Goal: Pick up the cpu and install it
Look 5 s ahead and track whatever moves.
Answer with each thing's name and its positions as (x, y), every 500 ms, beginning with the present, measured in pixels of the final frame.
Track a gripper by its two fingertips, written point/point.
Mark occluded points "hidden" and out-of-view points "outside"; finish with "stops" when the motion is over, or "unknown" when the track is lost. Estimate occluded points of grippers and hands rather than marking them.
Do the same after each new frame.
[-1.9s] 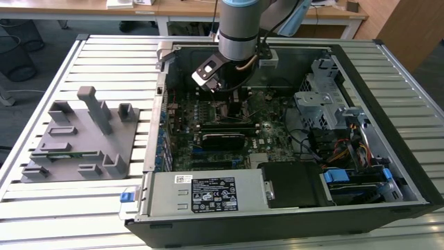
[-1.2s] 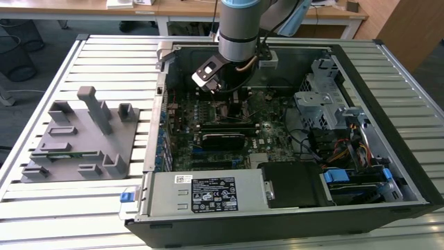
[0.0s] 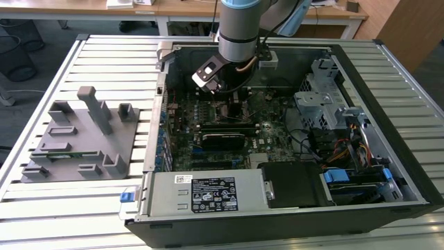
gripper: (230, 123)/(229, 109) (231, 122)/(229, 109) (231, 122)/(229, 108) (231, 122)/(230, 108) (231, 120)/(230, 107) (231, 118)/(230, 109) (231, 114)/(230, 111) (231, 112)/(231, 112) stops

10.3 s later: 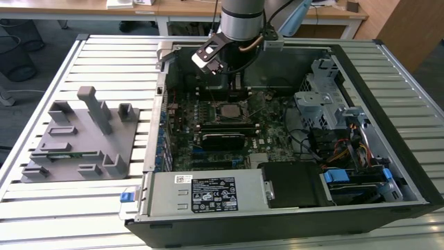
gripper: (231, 104)/(231, 104) (232, 102)/(232, 102) (232, 100)/(232, 99) (232, 98)/(232, 97) (233, 99)/(233, 98) (233, 100)/(233, 100) (233, 98)/(233, 98) (236, 98)/(236, 98) (242, 98)/(242, 98) stops

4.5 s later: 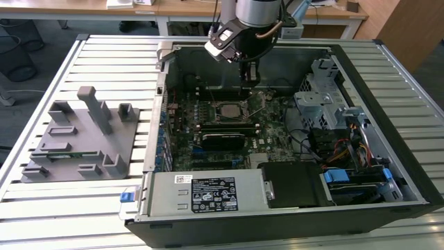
gripper: (243, 98)/(243, 98) (244, 98)/(244, 98) (247, 98)/(247, 98) (251, 98)/(251, 98) (255, 98)/(255, 98) (257, 98)/(257, 98) (259, 99)/(259, 98) (262, 99)/(262, 98) (265, 98)/(265, 98) (267, 99)/(267, 98) (269, 99)/(269, 99)

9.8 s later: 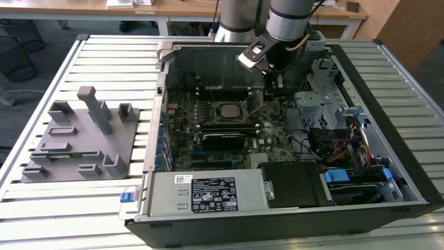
metal CPU socket load plate: (253, 103) (251, 103) (250, 103) (248, 103) (246, 102) (245, 102) (244, 102) (241, 104) (235, 107) (231, 110) (231, 110)
gripper: (265, 103)/(265, 102) (264, 103)/(264, 102) (260, 103)/(260, 103) (257, 103)/(257, 103) (254, 103)/(254, 103) (252, 103)/(252, 103) (251, 103)/(251, 103) (250, 103)/(250, 103) (247, 103)/(247, 103) (245, 103)/(245, 103) (240, 104)/(240, 103)

